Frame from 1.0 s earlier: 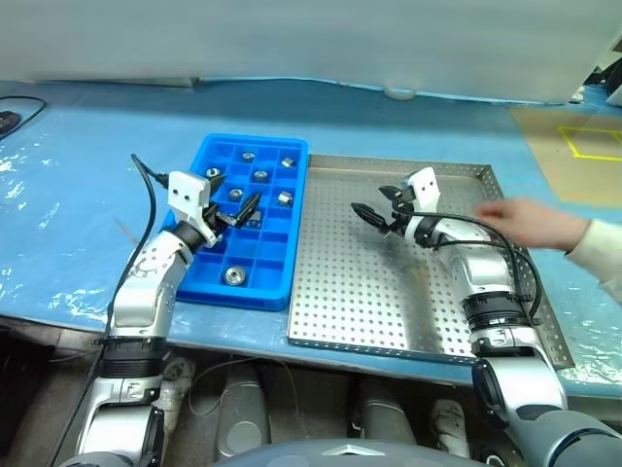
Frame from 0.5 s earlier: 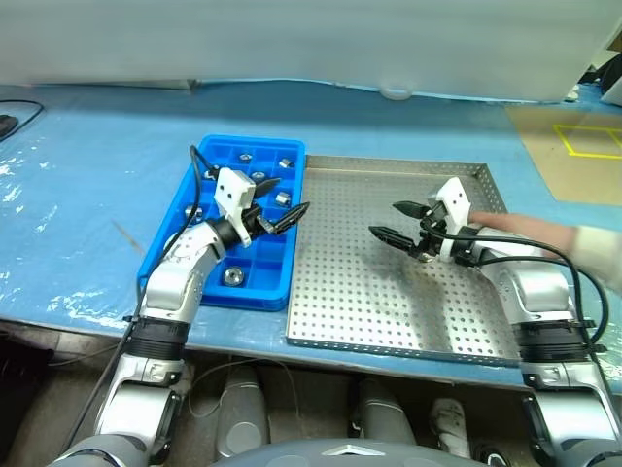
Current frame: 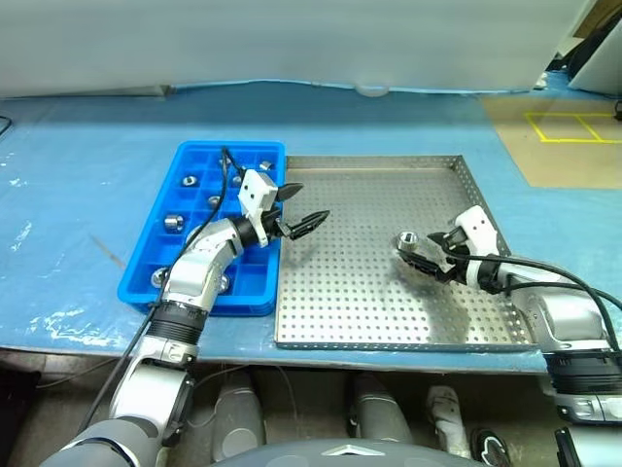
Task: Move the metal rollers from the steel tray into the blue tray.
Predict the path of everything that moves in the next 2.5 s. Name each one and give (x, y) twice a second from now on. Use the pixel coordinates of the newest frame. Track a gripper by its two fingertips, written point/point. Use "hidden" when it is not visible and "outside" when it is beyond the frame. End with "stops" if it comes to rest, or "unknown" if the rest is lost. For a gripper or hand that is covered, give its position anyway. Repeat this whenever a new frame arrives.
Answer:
metal roller: (408, 241) (364, 217) (313, 187) (289, 220) (289, 240) (284, 246)
left gripper: (303, 185)/(329, 211) (272, 183)/(302, 205) (231, 181)/(266, 198) (195, 195)/(235, 210) (208, 190)/(246, 206) (266, 181)/(296, 203)
right gripper: (427, 235)/(398, 252) (375, 212)/(354, 227) (320, 181)/(303, 196) (294, 212)/(284, 231) (284, 217)/(280, 246) (356, 197)/(338, 217)

